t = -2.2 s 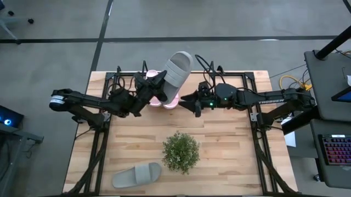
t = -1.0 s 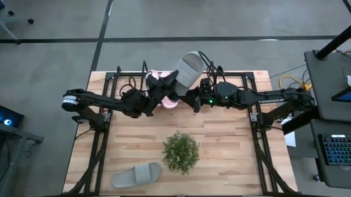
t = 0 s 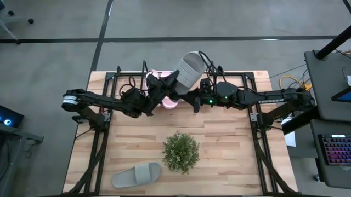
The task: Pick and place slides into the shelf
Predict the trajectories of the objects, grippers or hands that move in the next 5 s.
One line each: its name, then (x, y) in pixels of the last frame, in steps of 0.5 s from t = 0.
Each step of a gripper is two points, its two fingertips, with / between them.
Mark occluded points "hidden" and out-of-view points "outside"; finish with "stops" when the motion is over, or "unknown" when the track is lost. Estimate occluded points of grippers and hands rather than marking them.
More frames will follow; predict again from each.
gray slide sandal: (187, 75) (189, 76) (190, 77) (192, 77) (196, 77) (196, 79) (195, 82) (192, 84) (189, 80) (188, 73) (190, 65)
robot's left gripper: (179, 71)/(179, 71) (180, 73)/(180, 73) (182, 76)/(182, 76) (182, 79)/(180, 77) (187, 86)/(182, 84) (184, 93)/(175, 91) (180, 101)/(170, 100) (178, 102)/(167, 102) (176, 111)/(165, 111) (183, 123)/(176, 122) (172, 110)/(169, 107)
robot's right gripper: (179, 96)/(180, 94) (180, 96)/(180, 95) (180, 96)/(180, 96) (181, 97)/(181, 96) (187, 96)/(188, 96) (192, 102)/(193, 101) (192, 99)/(193, 99) (192, 101)/(192, 101) (188, 101)/(188, 101) (186, 93)/(187, 93) (189, 83)/(189, 82)

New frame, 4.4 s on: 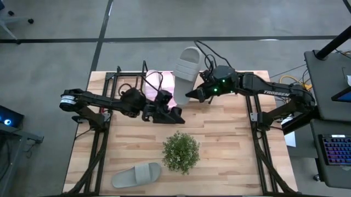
gray slide sandal: (187, 75) (190, 67) (192, 61) (192, 59) (192, 58) (192, 58) (191, 58) (190, 58) (189, 58) stops
robot's left gripper: (184, 122)/(176, 122) (175, 113)/(171, 111) (171, 103)/(169, 100) (173, 95)/(171, 93) (178, 91)/(176, 90) (177, 86)/(175, 85) (178, 84)/(175, 83) (178, 85)/(177, 84) (178, 85)/(178, 85) (177, 86)/(176, 85) (175, 85)/(175, 85)
robot's right gripper: (186, 95)/(186, 95) (189, 84)/(189, 84) (188, 81)/(188, 81) (186, 80)/(187, 79) (186, 80)/(186, 80) (186, 82)/(186, 82) (185, 82)/(186, 81) (184, 80)/(184, 79) (184, 80)/(184, 79) (185, 81)/(186, 80) (192, 79)/(193, 78)

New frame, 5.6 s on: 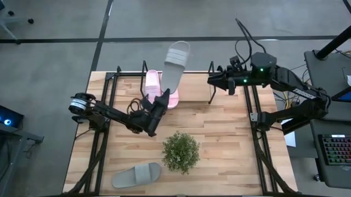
gray slide sandal: (175, 67) (181, 74) (186, 77) (186, 76) (185, 75) (185, 74) (185, 75) (186, 77) (186, 79) (187, 81) (188, 83)
robot's left gripper: (168, 90)/(169, 89) (180, 97)/(181, 97) (184, 98)/(184, 97) (183, 91)/(183, 90) (185, 92)/(185, 91) (186, 94)/(186, 93) (186, 95)/(186, 94) (185, 95)/(185, 94) (185, 98)/(185, 97) stops
robot's right gripper: (207, 82)/(208, 80) (207, 85)/(207, 82) (207, 89)/(207, 86) (207, 91)/(206, 88) stops

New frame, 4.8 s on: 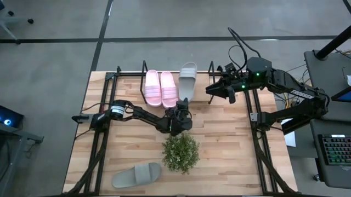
robot's left gripper: (186, 99)/(186, 98) (187, 101)/(187, 100) (185, 100)/(185, 99) (185, 100)/(185, 99) (185, 102)/(185, 98) (189, 106)/(189, 102) (189, 109)/(190, 104) (191, 108)/(194, 104) (195, 103)/(197, 100) (198, 95)/(200, 94) (190, 82)/(193, 83)

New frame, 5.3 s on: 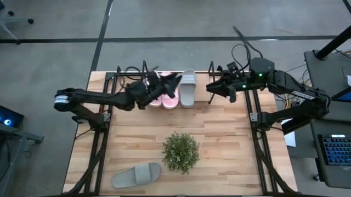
robot's left gripper: (178, 74)/(182, 76) (168, 68)/(171, 71) (167, 70)/(170, 74) stops
robot's right gripper: (206, 89)/(206, 87) (201, 90)/(204, 88) (199, 87)/(199, 86) (206, 81)/(206, 81) (206, 80)/(206, 80) (204, 83)/(204, 83) (202, 85)/(202, 85) (204, 89)/(204, 89) (203, 90)/(203, 90) (200, 89)/(200, 89) (198, 87)/(198, 87)

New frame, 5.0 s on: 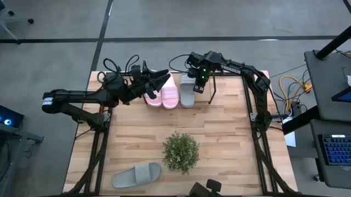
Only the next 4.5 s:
robot's left gripper: (168, 70)/(170, 74) (168, 71)/(170, 74) (168, 70)/(170, 74) (168, 70)/(170, 74) (168, 71)/(170, 74) (168, 71)/(170, 74) (168, 71)/(170, 74) (168, 71)/(170, 74) (169, 72)/(171, 75) (170, 76)/(172, 81)
robot's right gripper: (198, 87)/(198, 87) (198, 87)/(198, 87) (192, 89)/(192, 89) (196, 88)/(196, 88) (198, 90)/(198, 90) (194, 90)/(194, 90) (191, 91)/(191, 91) (189, 91)/(189, 91) (192, 92)/(192, 92) (189, 80)/(189, 80)

